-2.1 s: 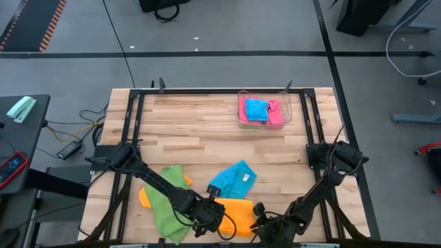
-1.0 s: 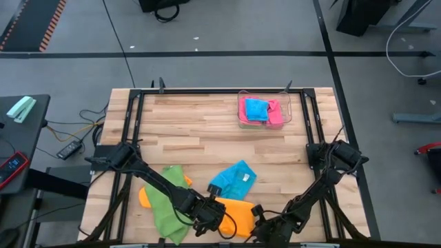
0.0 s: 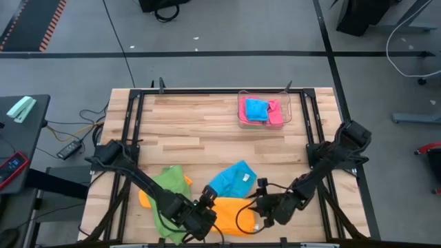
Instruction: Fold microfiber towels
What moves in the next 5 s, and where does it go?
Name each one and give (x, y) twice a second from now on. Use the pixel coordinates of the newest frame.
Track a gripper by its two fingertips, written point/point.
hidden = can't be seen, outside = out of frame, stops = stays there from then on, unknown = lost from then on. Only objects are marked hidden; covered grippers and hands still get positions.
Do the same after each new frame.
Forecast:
orange microfiber towel: (233, 216) (232, 204) (232, 192) (232, 185) (232, 185) (231, 185) (230, 186) (230, 186) (231, 186) (231, 186) (240, 187)
blue towel with white tag: (233, 182) (232, 170) (231, 157) (230, 150) stops
robot's left gripper: (215, 204)/(211, 210) (226, 208)/(224, 213) (225, 207)/(223, 212) (216, 196)/(212, 200) (217, 191)/(212, 194) (216, 194)/(216, 194) (209, 195)/(209, 195) (214, 192)/(209, 197) (225, 188)/(223, 196) stops
robot's right gripper: (248, 208)/(246, 198) (244, 177)/(243, 170) (237, 145)/(238, 139) (245, 168)/(244, 162) (247, 174)/(247, 167) (247, 174)/(247, 167) (247, 174)/(247, 168) (247, 177)/(247, 171) (247, 180)/(249, 170) (246, 185)/(248, 177) (256, 180)/(256, 179)

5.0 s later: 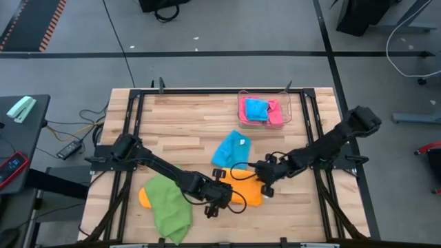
orange microfiber towel: (241, 187) (248, 187) (250, 187) (250, 186) (249, 186) (247, 188) (246, 190) (246, 193) stops
robot's left gripper: (226, 191)/(225, 196) (234, 180)/(233, 185) (244, 167)/(244, 180) (241, 169)/(240, 180) (234, 177)/(234, 182) (231, 190)/(231, 191) (233, 196)/(234, 198) (233, 204)/(233, 206) (226, 187)/(224, 197) (234, 206)/(228, 214) (233, 206)/(227, 211)
robot's right gripper: (257, 180)/(257, 179) (265, 179)/(265, 179) (264, 179)/(264, 178) (261, 176)/(261, 176) (261, 177)/(261, 176) (267, 166)/(267, 160) (251, 188)/(251, 178) (248, 200)/(248, 192) (252, 203)/(252, 194) stops

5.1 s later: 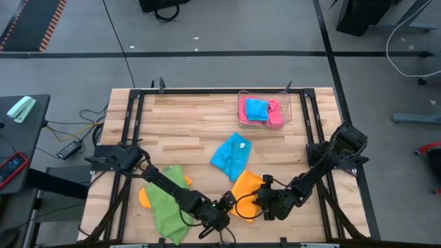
robot's left gripper: (233, 205)/(227, 211) (231, 203)/(230, 204) (232, 215)/(232, 216) (239, 208)/(239, 209) (243, 194)/(243, 196) (244, 187)/(244, 188) (245, 181)/(245, 182) (247, 175)/(246, 184) (248, 196)/(243, 205) (243, 192)/(239, 201) (244, 183)/(242, 190)
robot's right gripper: (252, 201)/(252, 192) (252, 201)/(252, 192) (249, 201)/(250, 191) (258, 207)/(258, 198) (266, 192)/(267, 185) (266, 188)/(266, 184) (264, 191)/(265, 188) (265, 192)/(265, 189) (265, 192)/(265, 189) (271, 195)/(271, 192) (265, 208)/(261, 199)

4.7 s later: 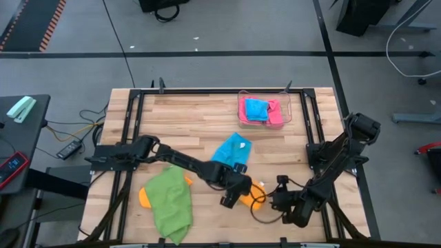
orange microfiber towel: (251, 193) (252, 194) (252, 194) (252, 194) (251, 194) (250, 191) (249, 189) (249, 188) (250, 183) (258, 166) (265, 129)
robot's left gripper: (243, 186)/(240, 193) (243, 184)/(241, 190) (242, 185)/(241, 190) (243, 185)/(241, 190) (242, 186)/(240, 191) (247, 190)/(243, 203) (248, 186)/(246, 201) (248, 188)/(247, 197) (247, 188)/(247, 189) (253, 163)/(253, 164) (260, 128)/(260, 129)
robot's right gripper: (270, 201)/(270, 196) (264, 209)/(259, 198) (262, 206)/(256, 198) (259, 200)/(254, 194) (258, 198)/(258, 198) (259, 197)/(259, 196) (258, 195)/(258, 194) (258, 195)/(257, 194) (265, 195)/(265, 185) (274, 172)/(276, 162) (276, 158)/(279, 149)

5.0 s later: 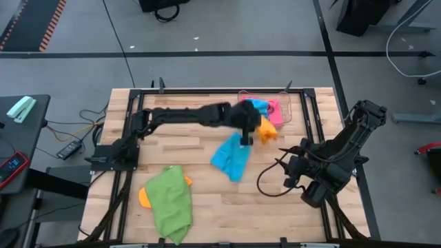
orange microfiber towel: (265, 129) (270, 104) (264, 110) (258, 134) (265, 137) (272, 140) (275, 141) (276, 136) (278, 133) (278, 137) (276, 141)
robot's left gripper: (260, 128)/(260, 129) (267, 100)/(267, 101) (260, 103)/(260, 104) (254, 125)/(253, 126) (255, 136)/(255, 137) (266, 135)/(266, 136) (274, 132)/(274, 134) (273, 123)/(273, 125) (275, 124)/(275, 126) (276, 128)/(276, 130) (273, 135)/(272, 137)
robot's right gripper: (276, 158)/(279, 149) (275, 151)/(280, 142) (277, 130)/(284, 122) (281, 141)/(285, 130) (276, 148)/(279, 137) (277, 153)/(280, 138) (279, 148)/(284, 130) (281, 146)/(287, 126) (278, 140)/(285, 120) (277, 138)/(282, 123) (276, 140)/(283, 126)

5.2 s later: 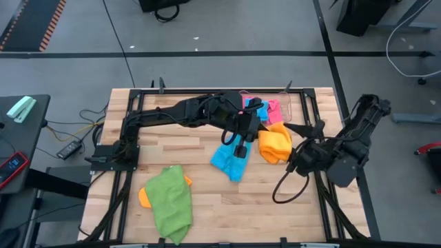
orange microfiber towel: (275, 143) (275, 143) (275, 143) (274, 141) (271, 131) (275, 117) (275, 105) (279, 103) (280, 107) (279, 111) (275, 112)
robot's left gripper: (273, 134)/(272, 137) (272, 134)/(271, 136) (273, 135)/(273, 137) (272, 134)/(270, 140) (253, 128)/(251, 139) (240, 143)/(239, 149) (236, 162)/(235, 165) (235, 163)/(235, 165) (230, 171)/(229, 171) (216, 166)/(216, 167) (215, 167)/(215, 167)
robot's right gripper: (275, 140)/(284, 124) (278, 144)/(287, 127) (275, 140)/(279, 130) (276, 138)/(276, 137) (274, 131)/(274, 130) (282, 119)/(282, 118) (280, 107)/(280, 106) (281, 106)/(281, 105) (283, 106)/(284, 106) (281, 111)/(282, 110) (270, 114)/(272, 113)

